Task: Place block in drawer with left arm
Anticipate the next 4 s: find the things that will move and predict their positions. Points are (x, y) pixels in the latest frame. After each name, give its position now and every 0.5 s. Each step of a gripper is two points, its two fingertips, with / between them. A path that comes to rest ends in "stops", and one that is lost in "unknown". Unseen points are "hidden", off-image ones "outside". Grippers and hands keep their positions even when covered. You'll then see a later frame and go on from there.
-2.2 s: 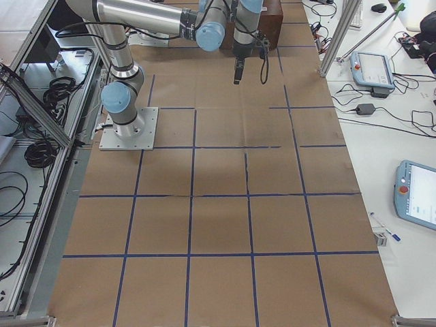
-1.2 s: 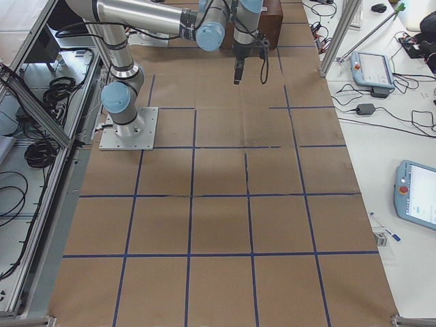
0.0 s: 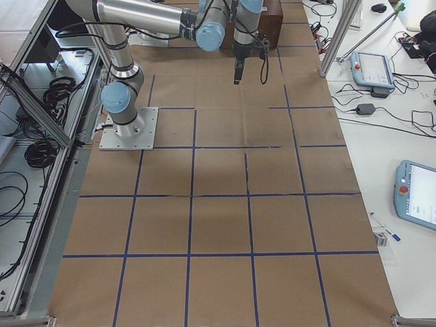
robot's left gripper: outside outside outside outside outside stops

